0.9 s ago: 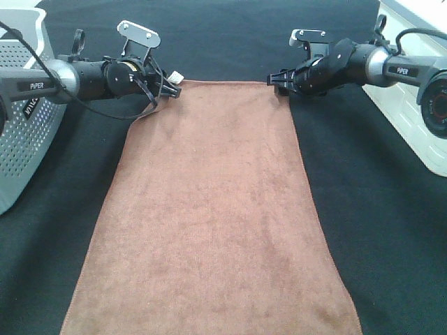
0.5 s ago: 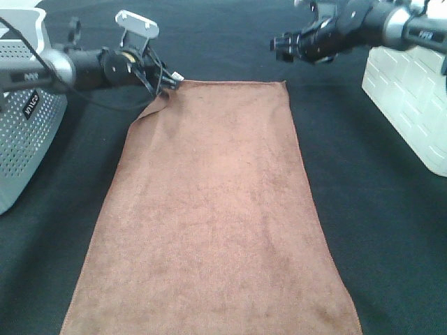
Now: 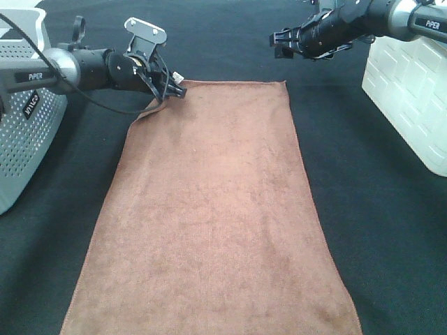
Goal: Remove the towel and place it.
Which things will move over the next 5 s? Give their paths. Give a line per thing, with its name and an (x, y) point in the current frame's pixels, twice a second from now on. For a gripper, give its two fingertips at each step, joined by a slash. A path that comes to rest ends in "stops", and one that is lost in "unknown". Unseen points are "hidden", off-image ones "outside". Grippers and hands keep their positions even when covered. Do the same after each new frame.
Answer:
left gripper: (163, 98)/(168, 98) (149, 105)/(158, 105) (156, 93)/(166, 92) (165, 80)/(175, 79) (163, 89)/(172, 86) (157, 100)/(166, 99) (148, 101)/(153, 101) (142, 89)/(146, 89) (141, 92)/(145, 92) (140, 99)/(144, 99) (129, 94)/(133, 94)
right gripper: (277, 57)/(289, 58) (277, 58)/(289, 59) (277, 58)/(289, 59) (276, 59)/(289, 59) (276, 61)/(288, 61) (276, 62)/(288, 62) (276, 62)/(288, 62) (276, 62)/(288, 62) (275, 65)/(288, 64) (275, 69)/(288, 67) (275, 70)/(288, 68)

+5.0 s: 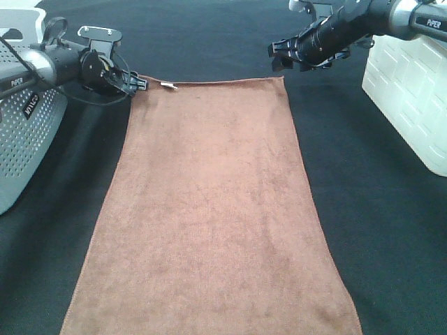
left gripper: (129, 94)/(133, 94) (100, 48)/(122, 48) (75, 8)/(112, 8) outside outside outside outside outside outside outside outside

